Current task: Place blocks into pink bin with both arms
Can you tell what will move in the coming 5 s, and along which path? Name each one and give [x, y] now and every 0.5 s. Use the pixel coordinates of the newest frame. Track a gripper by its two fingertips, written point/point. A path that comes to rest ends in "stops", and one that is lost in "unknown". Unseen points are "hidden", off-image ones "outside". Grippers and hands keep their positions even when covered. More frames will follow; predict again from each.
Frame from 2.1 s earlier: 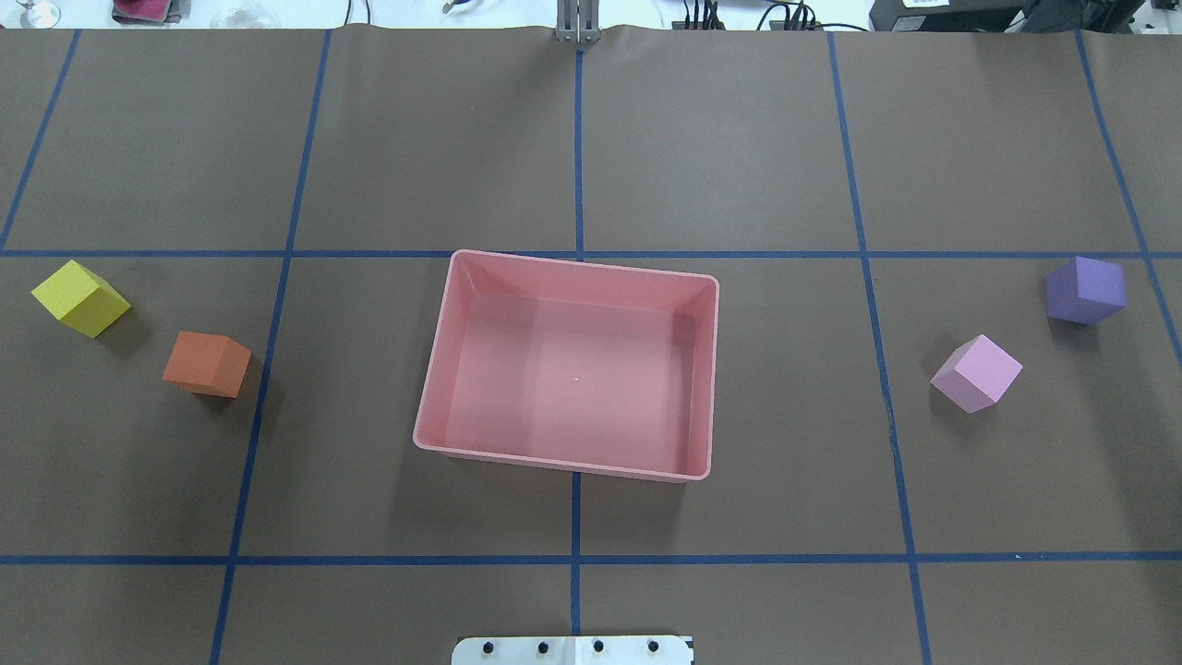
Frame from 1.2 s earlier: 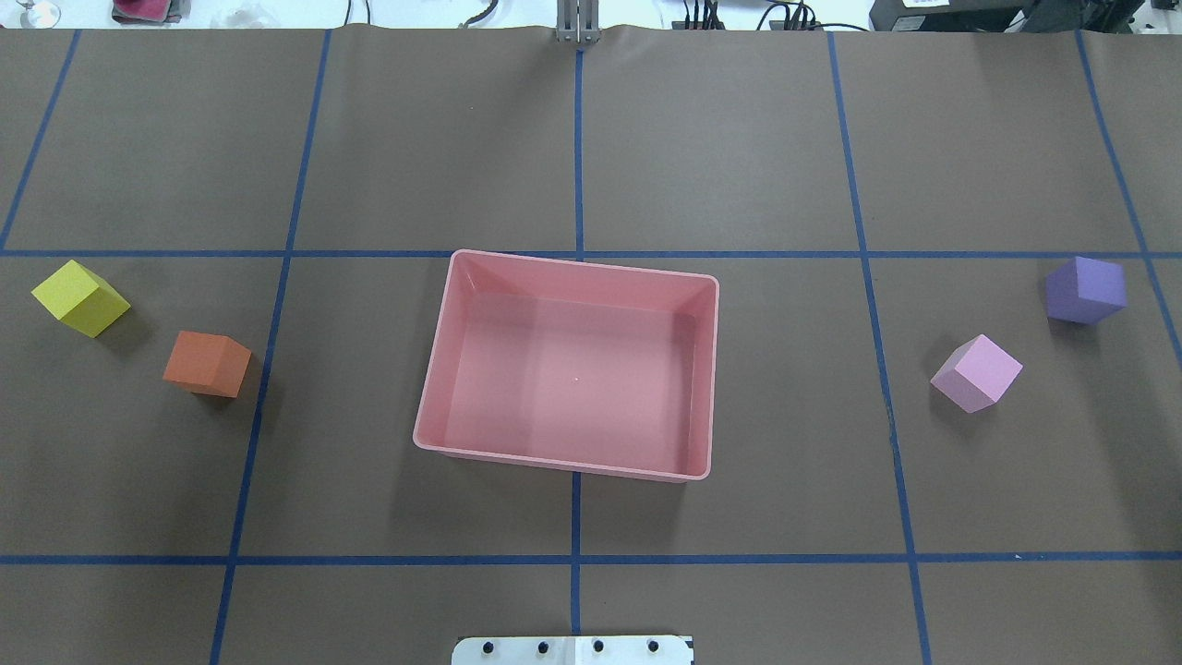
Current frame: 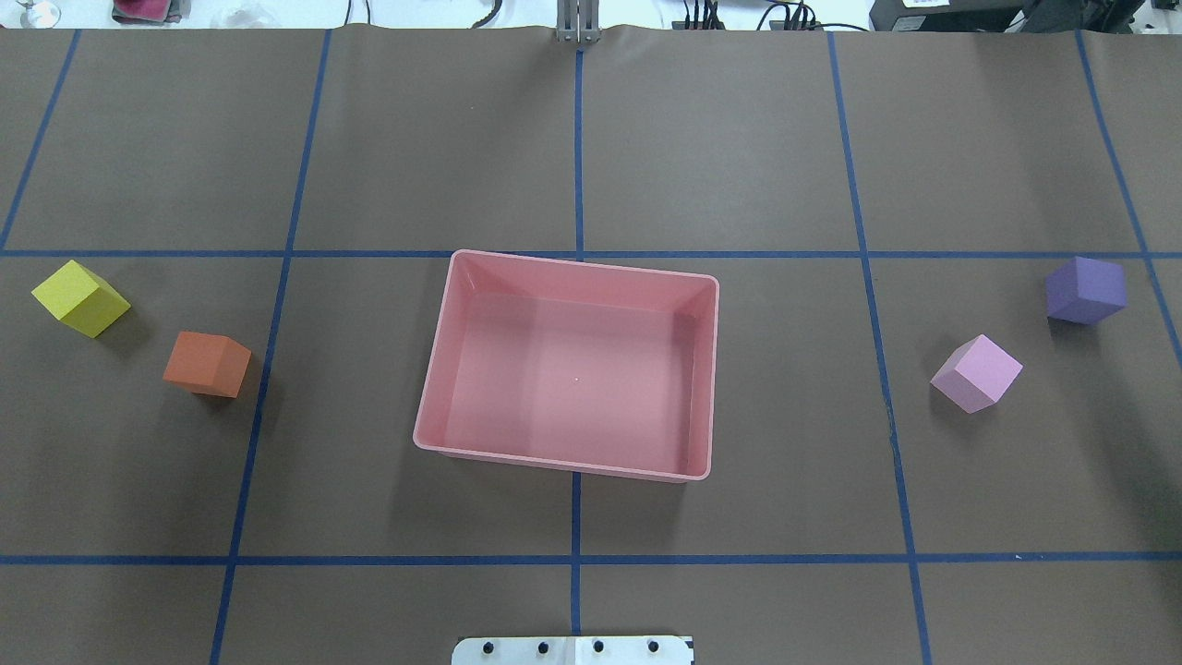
purple block: [1086, 290] [1086, 290] [1086, 290] [1086, 290] [1079, 287] [1041, 264] [944, 256] [804, 281] [699, 343] [659, 393] [644, 411]
robot's left gripper: outside outside outside outside outside outside/[7, 274] outside/[51, 289] outside/[54, 308] [10, 276]/[62, 308] [26, 262]/[78, 293] [39, 255]/[90, 285]
robot's right gripper: outside [1111, 263]/[1179, 268] [1080, 274]/[1143, 281] [1068, 284]/[1130, 290] [1069, 286]/[1111, 290] [1041, 255]/[1080, 262] [931, 226]/[970, 243] [786, 263]/[828, 285] [679, 326]/[724, 346] [642, 382]/[687, 399] [632, 406]/[679, 422]

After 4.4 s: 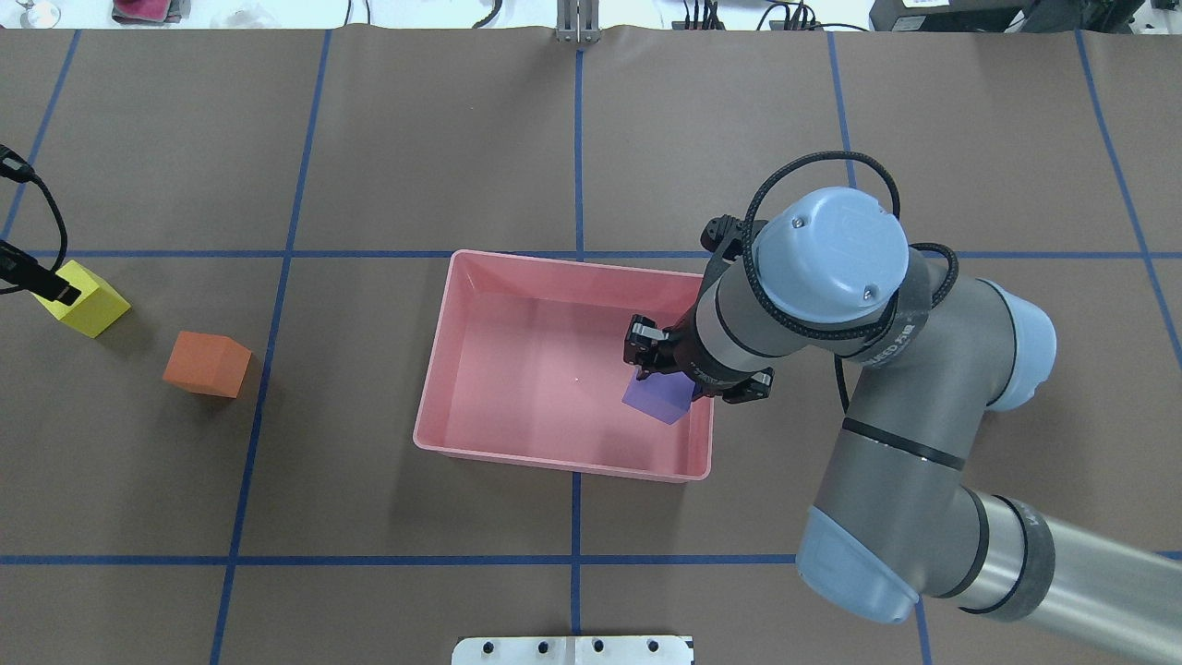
purple block: [661, 390] [647, 408] [633, 426] [626, 434] stops
yellow block: [81, 297] [81, 297] [81, 297] [81, 297] [84, 296] [133, 281] [248, 246] [418, 287] [475, 314] [488, 345] [497, 372]
robot's left gripper: [21, 266]/[73, 298] [38, 255]/[89, 285] [45, 267]/[96, 295] [51, 277]/[99, 303] [65, 289]/[98, 307] [89, 271]/[125, 283] [210, 232]/[256, 235] [398, 284]/[447, 280] [453, 311]/[501, 308] [472, 340]/[518, 339] [477, 368]/[523, 368]
robot's right gripper: [646, 373]/[691, 390] [633, 404]/[678, 420] [618, 402]/[691, 426] [633, 368]/[708, 397] [739, 272]/[812, 307] [869, 270]/[945, 291] [973, 305]/[1049, 307] [1009, 338]/[1077, 322] [997, 345]/[1063, 329] [941, 374]/[999, 353] [958, 375]/[1001, 333]

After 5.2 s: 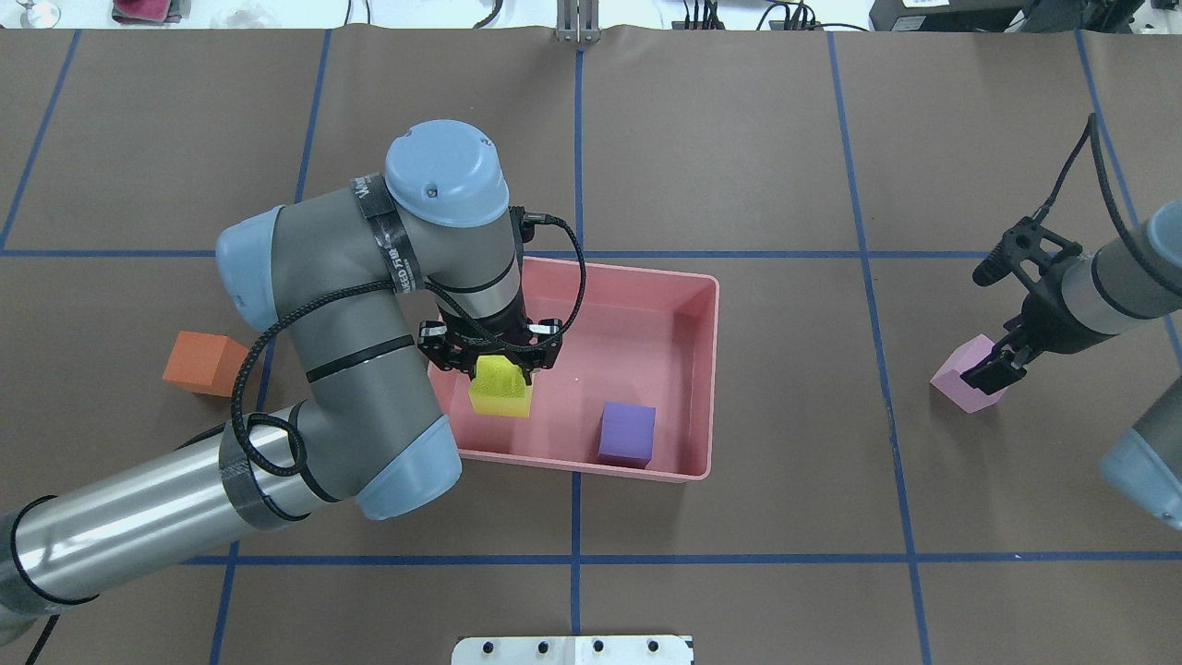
yellow block: [500, 384] [503, 388] [505, 392] [506, 399] [505, 409] stops
light pink block: [977, 373] [977, 373] [977, 373] [969, 364] [954, 346] [911, 314] [788, 274] [671, 310] [634, 341] [629, 352] [631, 359]
robot's left gripper: [481, 378]/[527, 378] [484, 383]/[530, 382] [485, 387]/[530, 386] [486, 386]/[535, 386] [467, 357]/[544, 355] [321, 325]/[400, 329] [128, 286]/[206, 304] [70, 287]/[143, 309] [91, 298]/[164, 314] [167, 328]/[237, 342] [172, 335]/[240, 350]
robot's right gripper: [968, 380]/[1007, 333] [972, 398]/[1008, 348] [974, 404]/[1009, 353] [974, 402]/[1003, 359] [976, 395]/[998, 364] [911, 334]/[944, 310] [769, 281]/[812, 268] [642, 329]/[690, 322] [609, 363]/[657, 356] stops

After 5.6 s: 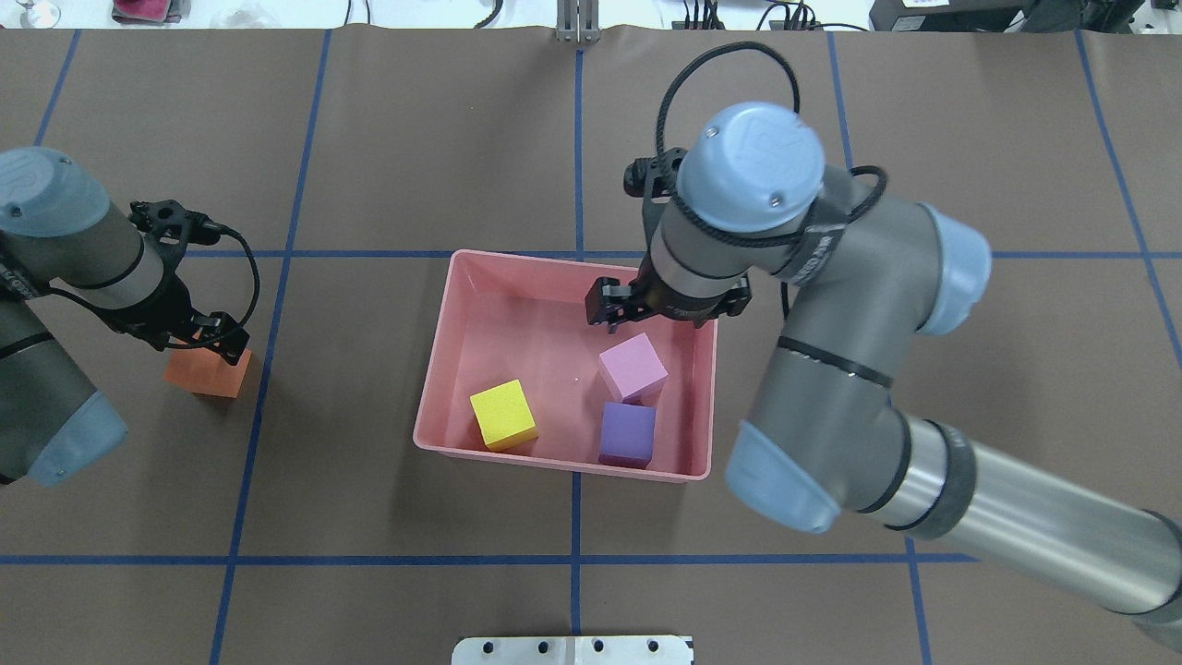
orange block: [207, 364] [213, 370] [265, 350] [381, 296] [483, 270] [511, 301] [539, 332] [547, 342] stops
robot's left gripper: [170, 344]/[236, 358] [186, 352]/[231, 361] [233, 349]/[272, 355] [364, 269]/[409, 268] [484, 265]/[528, 262] [516, 310]/[558, 308] [521, 325]/[563, 324] [505, 309]/[580, 304] [332, 259]/[411, 253] outside/[62, 205] outside
robot's right gripper: [616, 326]/[694, 320] [736, 257]/[816, 257] [831, 266]/[908, 256] [887, 267]/[962, 251] [894, 264]/[969, 248] [894, 263]/[969, 247] [895, 264]/[970, 248] [903, 258]/[978, 246] [1000, 221]/[1079, 218] [1156, 203]/outside outside

